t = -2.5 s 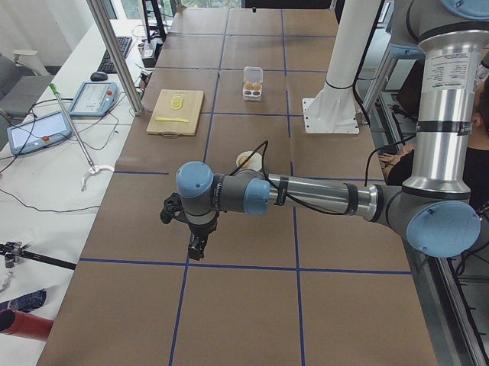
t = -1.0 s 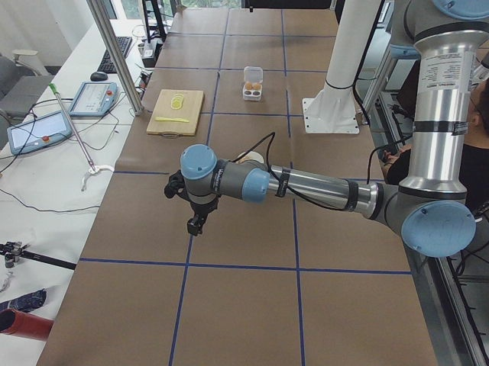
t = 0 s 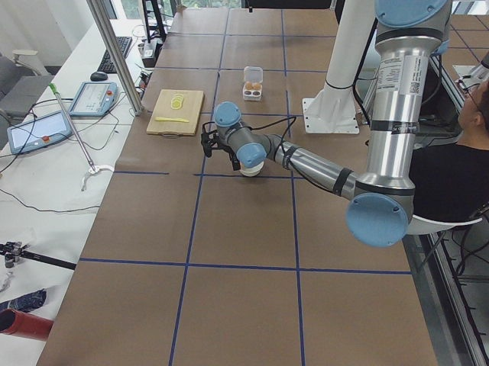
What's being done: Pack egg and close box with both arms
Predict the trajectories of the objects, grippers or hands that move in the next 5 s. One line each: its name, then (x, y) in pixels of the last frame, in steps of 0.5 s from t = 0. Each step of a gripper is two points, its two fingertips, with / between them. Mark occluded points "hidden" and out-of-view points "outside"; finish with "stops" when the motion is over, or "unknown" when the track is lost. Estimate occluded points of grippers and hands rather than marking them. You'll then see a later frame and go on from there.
brown egg: hidden hidden (244, 162) (244, 163) (245, 164) (247, 165) (247, 165) (247, 165) (246, 158) (243, 133) (240, 109)
robot's left gripper: (236, 168)/(232, 149) (242, 164)/(232, 148) (248, 164)/(238, 151) (251, 166)/(242, 155) (253, 170)/(244, 159) (254, 170)/(245, 160) (254, 170)/(246, 162) (253, 171)/(247, 163) (253, 166)/(247, 159) (250, 141)/(244, 135) (244, 113)/(239, 106)

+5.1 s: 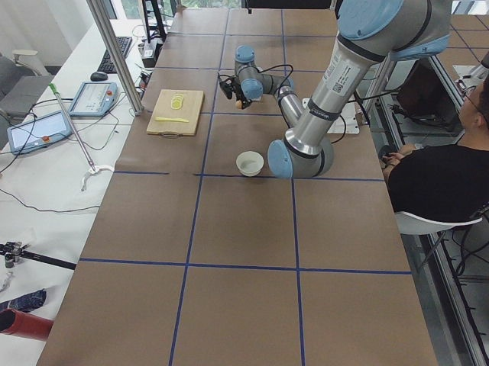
brown egg: (239, 104) (243, 95) (246, 85) (246, 86) (245, 86) (246, 88) (247, 91) hidden hidden hidden hidden
robot's left gripper: (244, 108)/(239, 101) (251, 92)/(247, 85) (250, 90)/(247, 84) (249, 90)/(246, 83) (248, 89)/(245, 83) (250, 91)/(245, 80) (248, 89)/(243, 77) (239, 93)/(236, 79) (218, 104)/(217, 89) (206, 116)/(207, 101) (203, 123)/(204, 108)
robot's right gripper: (251, 16)/(250, 11) (251, 16)/(250, 12) (252, 16)/(251, 12) (252, 16)/(251, 12) (252, 16)/(251, 12) (252, 16)/(251, 12) (252, 19)/(250, 15) (251, 36)/(251, 32) (252, 64)/(253, 60) (255, 83)/(257, 79) (248, 67)/(251, 64)

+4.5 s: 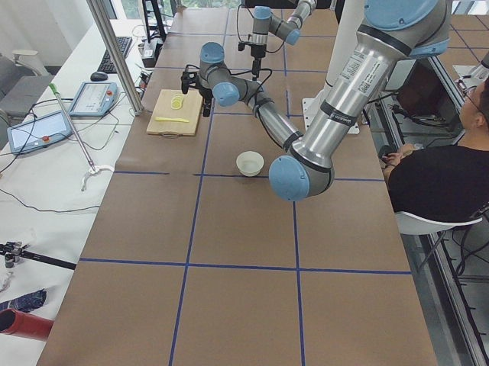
robot's left gripper: (206, 117)/(207, 102) (202, 124)/(204, 109) (198, 149)/(203, 134) (192, 184)/(201, 168) (186, 230)/(200, 212) (192, 258)/(207, 234) (206, 255)/(215, 228) (211, 254)/(220, 227) (206, 246)/(216, 219) (211, 256)/(219, 228) (217, 258)/(223, 231)
robot's right gripper: (254, 83)/(257, 79) (246, 65)/(250, 62) (233, 33)/(239, 32) (242, 17)/(243, 14) (249, 9)/(248, 4) (250, 9)/(248, 4) (249, 12)/(247, 7) (249, 12)/(247, 7) (247, 12)/(245, 8) stops

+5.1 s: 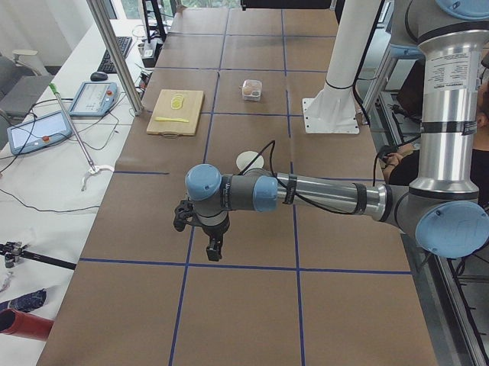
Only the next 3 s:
robot's left gripper: (219, 257)/(225, 231) (224, 258)/(229, 232) (224, 257)/(229, 231) stops

